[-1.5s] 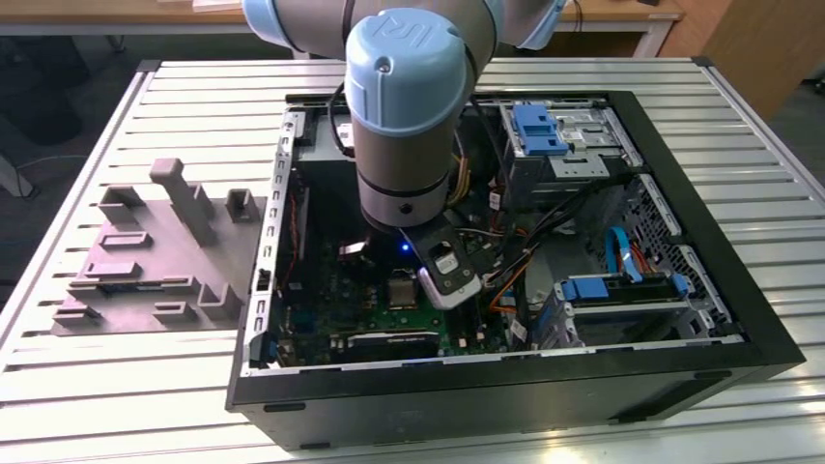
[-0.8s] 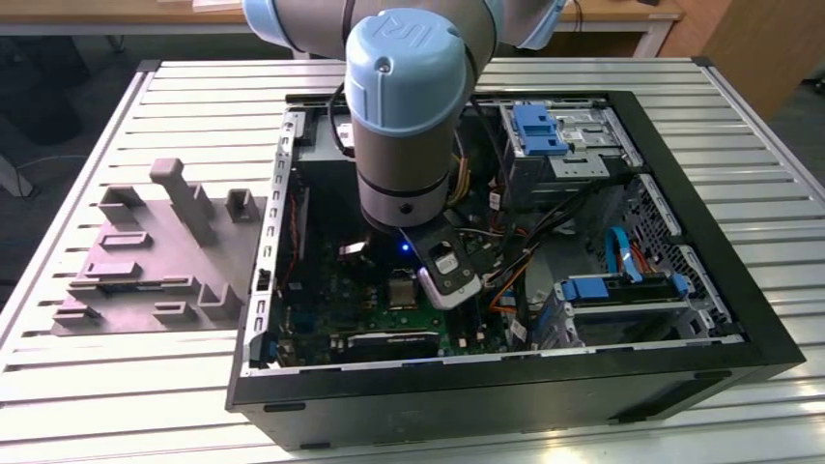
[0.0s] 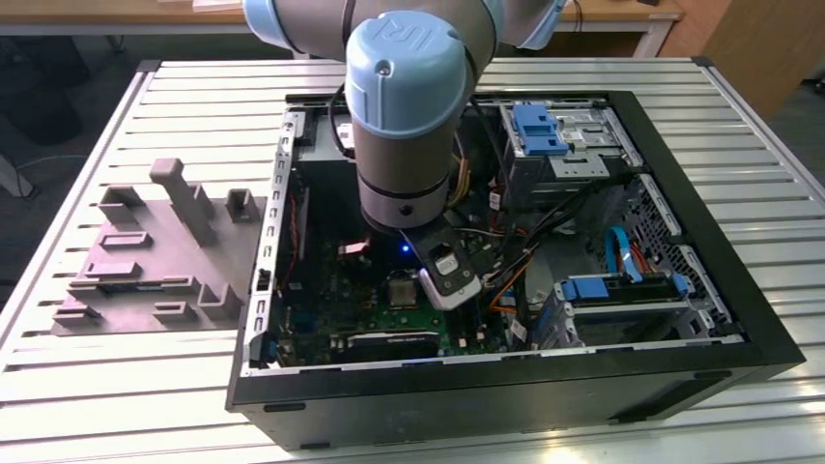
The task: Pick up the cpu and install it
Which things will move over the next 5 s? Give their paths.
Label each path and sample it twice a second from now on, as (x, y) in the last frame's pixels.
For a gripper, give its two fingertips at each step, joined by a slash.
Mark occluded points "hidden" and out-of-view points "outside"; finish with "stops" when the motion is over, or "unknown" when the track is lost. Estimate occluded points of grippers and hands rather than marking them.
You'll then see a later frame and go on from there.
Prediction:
gripper: (428, 298)/(391, 301) (430, 297)/(389, 300) (430, 293)/(389, 296) (426, 290)/(392, 292) (419, 290)/(399, 291) (410, 290)/(409, 290) stops

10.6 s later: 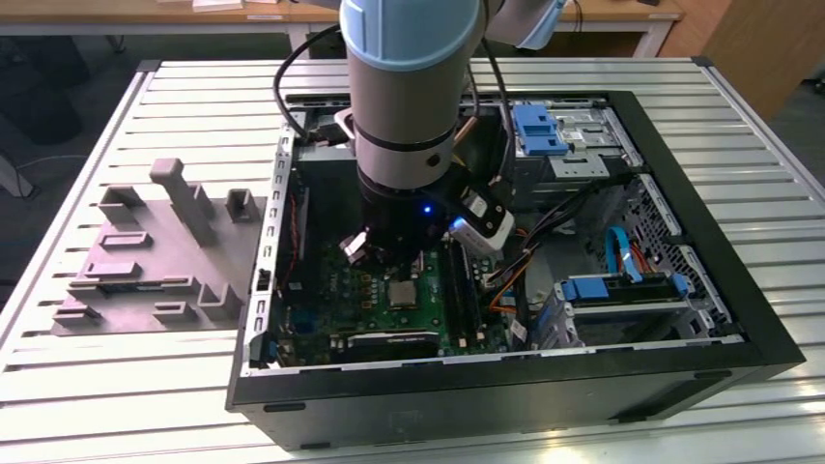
gripper: (408, 280)/(407, 280) (408, 280)/(407, 281) (409, 280)/(408, 281) (415, 278)/(415, 279) (419, 273)/(418, 273) (421, 267)/(421, 267) (422, 266)/(421, 266) (421, 267)/(421, 267) (420, 259)/(420, 259) (421, 251)/(421, 251) (420, 252)/(420, 252)

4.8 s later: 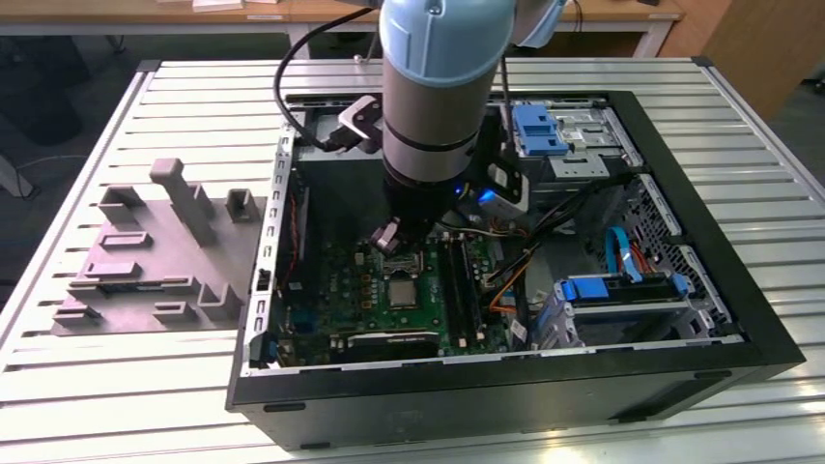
gripper: (420, 251)/(420, 252) (422, 252)/(422, 252) (425, 249)/(425, 250) (425, 243)/(425, 243) (425, 242)/(425, 242) (425, 242)/(425, 242) (425, 242)/(425, 242) (425, 241)/(425, 241) (424, 235)/(424, 235) stops

